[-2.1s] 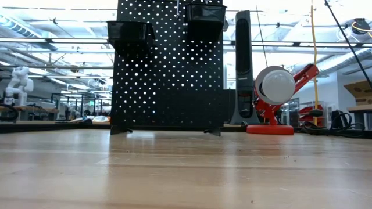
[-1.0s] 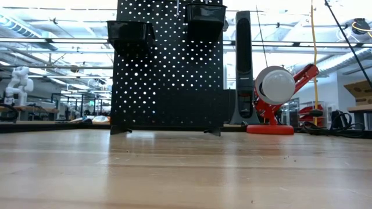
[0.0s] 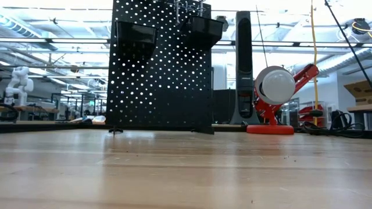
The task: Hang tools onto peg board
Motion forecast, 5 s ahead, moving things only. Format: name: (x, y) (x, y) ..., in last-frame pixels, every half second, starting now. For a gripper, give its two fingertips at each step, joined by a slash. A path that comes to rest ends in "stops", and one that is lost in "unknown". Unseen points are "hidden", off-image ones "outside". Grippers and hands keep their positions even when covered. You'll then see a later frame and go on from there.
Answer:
right gripper: outside outside outside outside outside outside outside outside outside (180, 5)/(184, 6) (241, 39)/(245, 42)

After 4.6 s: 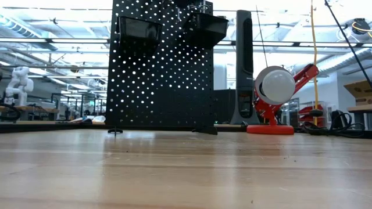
right gripper: (180, 5)/(184, 6) (256, 47)/(260, 51) (298, 84)/(302, 87) (328, 84)/(319, 89) (347, 81)/(323, 90) outside outside outside outside outside outside

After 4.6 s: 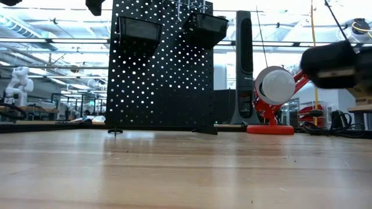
small metal wrench: hidden hidden (237, 75) hidden hidden (139, 2) hidden hidden hidden hidden hidden
right gripper: outside outside (241, 77)/(251, 84) outside outside (142, 8)/(148, 10) outside outside outside outside outside

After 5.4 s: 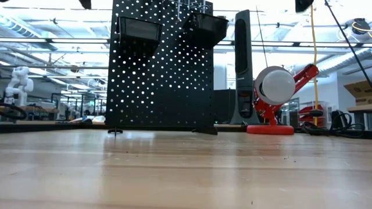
left gripper: outside outside (103, 8)/(103, 6) (106, 10)/(108, 6) (111, 14)/(115, 7) (118, 19)/(125, 10) (121, 14)/(128, 8) (119, 1)/(124, 0) outside outside outside
right gripper: outside (284, 8)/(284, 11) (284, 8)/(284, 11) (281, 7)/(281, 10) (276, 6)/(277, 9) (274, 5)/(275, 8) (274, 5)/(275, 8) (274, 5)/(275, 8) outside outside outside

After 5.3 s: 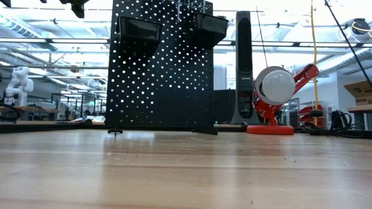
metal pliers: hidden hidden hidden hidden hidden hidden hidden hidden (314, 46) (326, 116) (332, 151)
right gripper: outside outside outside outside outside outside outside outside (251, 41)/(271, 41) (273, 107)/(292, 109) (287, 140)/(300, 141)

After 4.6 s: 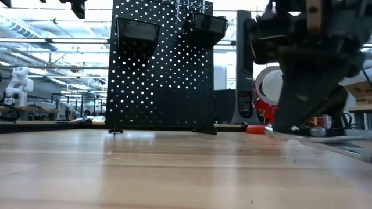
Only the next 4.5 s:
metal pliers: (330, 142) (332, 154) stops
right gripper: (281, 131)/(300, 134) (289, 143)/(299, 143) (273, 116)/(280, 114) outside outside outside outside outside outside outside

